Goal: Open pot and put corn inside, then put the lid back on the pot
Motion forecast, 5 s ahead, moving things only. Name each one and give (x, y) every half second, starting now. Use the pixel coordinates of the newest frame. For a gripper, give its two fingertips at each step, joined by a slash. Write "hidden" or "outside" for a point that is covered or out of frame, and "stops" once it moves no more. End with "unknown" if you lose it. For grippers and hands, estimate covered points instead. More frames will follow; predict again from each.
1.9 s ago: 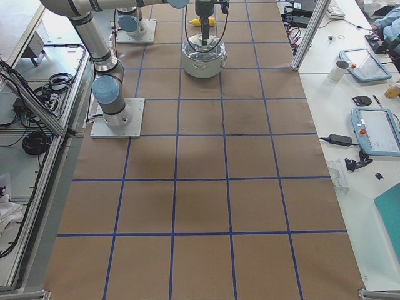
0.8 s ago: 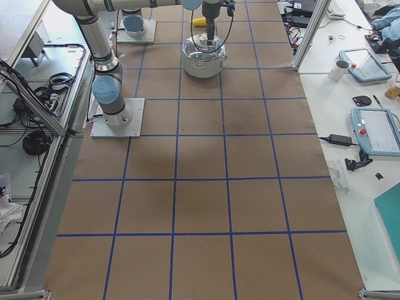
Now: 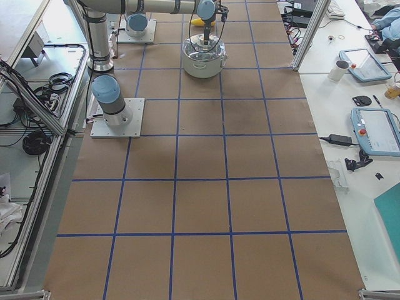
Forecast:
yellow corn cob: (202, 22) (202, 22) (203, 21) (203, 20) (203, 19) (203, 16) (203, 13) (203, 16) (201, 26) (203, 33) (204, 41)
robot's left gripper: outside (207, 6)/(206, 12) (206, 15)/(206, 20) (206, 19)/(206, 24) (206, 21)/(206, 23) (206, 9)/(206, 12) (210, 4)/(210, 7) (212, 12)/(213, 15) (207, 23)/(208, 26) (207, 33)/(207, 36) (207, 43)/(207, 46)
robot's right gripper: (207, 34)/(206, 44) (205, 36)/(203, 46) (204, 36)/(203, 46) (204, 39)/(203, 46) (204, 40)/(203, 45) (207, 35)/(207, 40) (211, 37)/(211, 44) (209, 42)/(208, 48) stops

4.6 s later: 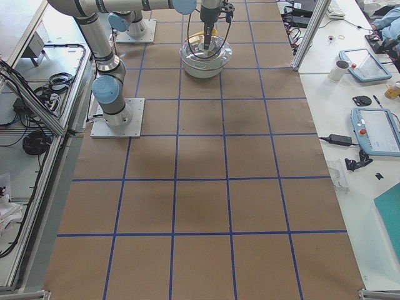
yellow corn cob: (204, 35) (204, 43) (204, 51) (204, 55) stops
robot's left gripper: (207, 35)/(207, 38) (207, 45)/(207, 47) (210, 39)/(209, 46) (219, 20)/(219, 28) outside/(229, 3) outside outside outside outside stops
robot's right gripper: (207, 42)/(206, 49) (207, 42)/(206, 49) (207, 42)/(206, 49) (206, 42)/(206, 48) (206, 36)/(206, 42) (207, 34)/(206, 40) (204, 35)/(203, 41) (202, 38)/(201, 43) stops

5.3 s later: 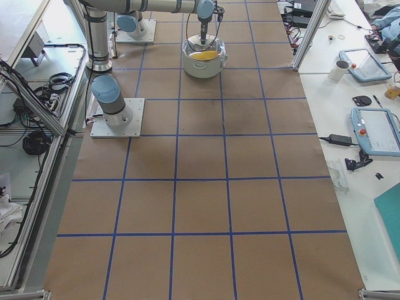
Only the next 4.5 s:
robot's right gripper: (204, 39)/(203, 44) (204, 40)/(203, 45) (205, 36)/(204, 45) (208, 30)/(207, 41) (202, 31)/(201, 43) stops

